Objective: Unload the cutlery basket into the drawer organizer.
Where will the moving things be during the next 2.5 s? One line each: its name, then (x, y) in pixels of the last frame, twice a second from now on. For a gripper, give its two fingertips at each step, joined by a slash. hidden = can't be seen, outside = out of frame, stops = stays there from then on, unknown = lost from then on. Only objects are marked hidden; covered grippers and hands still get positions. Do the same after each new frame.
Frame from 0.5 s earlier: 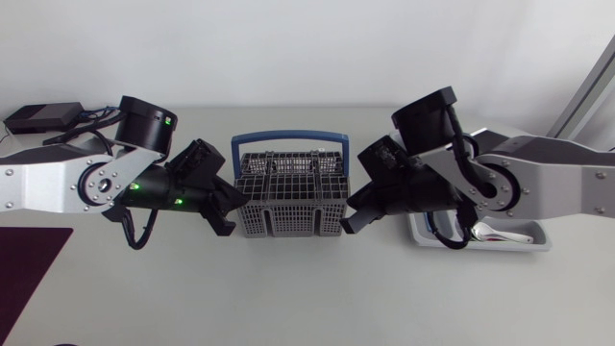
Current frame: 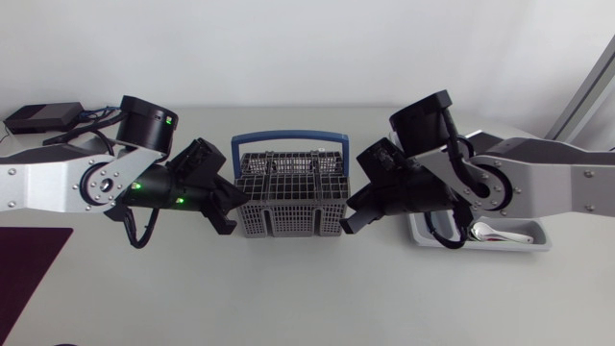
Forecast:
robot's left gripper: (244, 202)/(251, 211) (243, 197)/(250, 205) (212, 171)/(223, 182) (157, 170)/(191, 199) (116, 168)/(163, 197) (93, 190)/(146, 209)
robot's right gripper: (349, 205)/(349, 205) (354, 199)/(354, 199) (407, 177)/(407, 177) (448, 186)/(489, 169) (466, 204)/(517, 184) (482, 207)/(540, 193)

